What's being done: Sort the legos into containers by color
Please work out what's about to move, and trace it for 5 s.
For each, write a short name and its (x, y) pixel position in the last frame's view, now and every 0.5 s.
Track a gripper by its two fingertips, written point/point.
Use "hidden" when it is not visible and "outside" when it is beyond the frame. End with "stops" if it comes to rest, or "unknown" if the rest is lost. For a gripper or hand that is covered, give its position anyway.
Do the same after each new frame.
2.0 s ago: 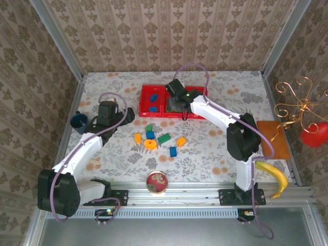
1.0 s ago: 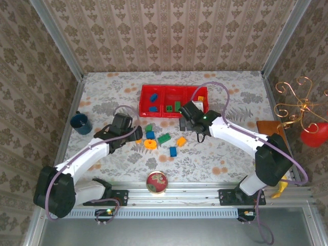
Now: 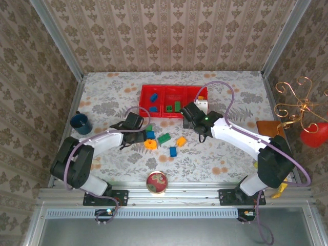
robot's left gripper: (132, 137)/(142, 136) (135, 137)/(140, 137) (135, 136)/(140, 135) (136, 124)/(142, 124) (163, 102)/(168, 103) (188, 93)/(193, 94) (193, 93)/(198, 95) (191, 92)/(199, 95) (182, 83)/(197, 89) (151, 85)/(170, 88) (118, 104)/(136, 101)
robot's right gripper: (191, 120)/(210, 120) (191, 120)/(210, 120) (192, 119)/(211, 120) (195, 118)/(215, 120) (211, 120)/(230, 126) (218, 123)/(237, 131) (216, 124)/(235, 132) (212, 126)/(231, 132) (209, 125)/(228, 131) (200, 125)/(219, 129) (187, 131)/(206, 133)

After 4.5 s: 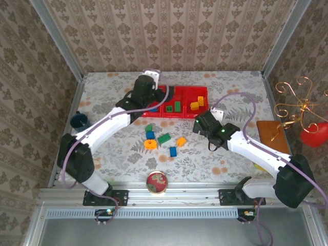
robot's left gripper: (152, 84)/(171, 87) (118, 104)/(136, 101) (111, 113)/(129, 108) (110, 115)/(128, 109) (111, 116)/(128, 110) stops
robot's right gripper: (200, 125)/(219, 129) (187, 131)/(206, 133) (180, 134)/(199, 135) (178, 136)/(196, 136) (176, 137)/(194, 137) (175, 140)/(193, 139) (176, 142)/(193, 141) (178, 142)/(193, 141) (179, 143)/(195, 142) (179, 143)/(195, 142) (178, 142)/(191, 142)

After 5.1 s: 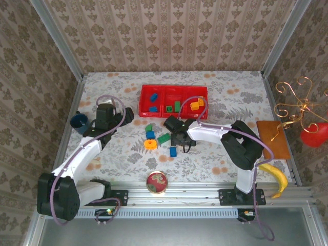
yellow lego brick: (181, 141) (181, 141) (181, 141) (181, 141) (182, 140) hidden hidden (200, 108) hidden hidden hidden
robot's left gripper: (112, 118)/(129, 111) (113, 118)/(129, 111) (113, 117)/(129, 111) (113, 118)/(129, 112) (113, 118)/(129, 112) (113, 118)/(129, 112) (115, 118)/(131, 113) (121, 123)/(138, 120) (128, 130)/(145, 128) (136, 134)/(152, 133) (142, 131)/(156, 130)
robot's right gripper: (177, 142)/(190, 142) (176, 141)/(186, 141) (177, 141)/(187, 141) (179, 141)/(187, 141) (182, 137)/(187, 137) (194, 106)/(199, 106) (194, 104)/(201, 104) (192, 103)/(202, 103) (190, 108)/(206, 108) (193, 119)/(212, 120) (193, 120)/(212, 122)

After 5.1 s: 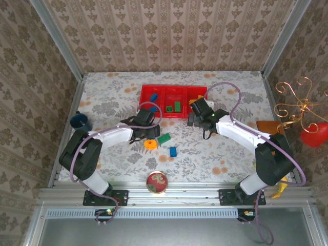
robot's left gripper: (142, 131)/(156, 131) (142, 135)/(155, 134) (140, 136)/(152, 135) (142, 135)/(151, 135) (141, 135)/(149, 135) (134, 127)/(141, 126) (136, 107)/(144, 107) (143, 97)/(150, 97) (146, 95)/(153, 95) (143, 93)/(154, 93) (126, 93)/(145, 92)
robot's right gripper: (193, 120)/(212, 122) (193, 120)/(212, 122) (193, 121)/(211, 123) (193, 120)/(211, 122) (192, 120)/(211, 122) (191, 121)/(210, 123) (190, 121)/(208, 122) (190, 121)/(209, 123) (190, 121)/(208, 123) (187, 123)/(206, 124) (177, 123)/(195, 122)

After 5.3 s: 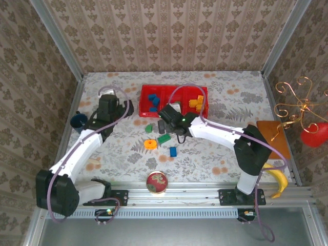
robot's left gripper: (109, 108)/(128, 103) (98, 122)/(115, 115) (98, 124)/(115, 116) (99, 125)/(116, 117) stops
robot's right gripper: (164, 126)/(182, 123) (154, 130)/(169, 125) (147, 133)/(160, 126) (147, 132)/(159, 125) (146, 129)/(155, 125) (145, 133)/(153, 128) (144, 135)/(152, 130) (146, 134)/(151, 131) (147, 134)/(151, 131) (150, 131)/(154, 129) (160, 116)/(164, 114)

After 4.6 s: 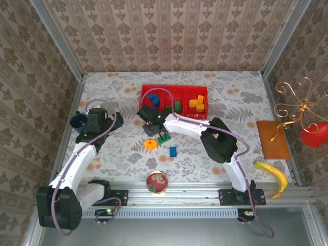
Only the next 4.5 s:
robot's right gripper: (150, 130)/(155, 128) (162, 113)/(167, 111) (177, 102)/(182, 101) (175, 99)/(180, 98) (171, 98)/(181, 95) (175, 106)/(187, 103) (176, 136)/(191, 134) (170, 149)/(185, 146) (169, 152)/(181, 150) (170, 154)/(180, 152)

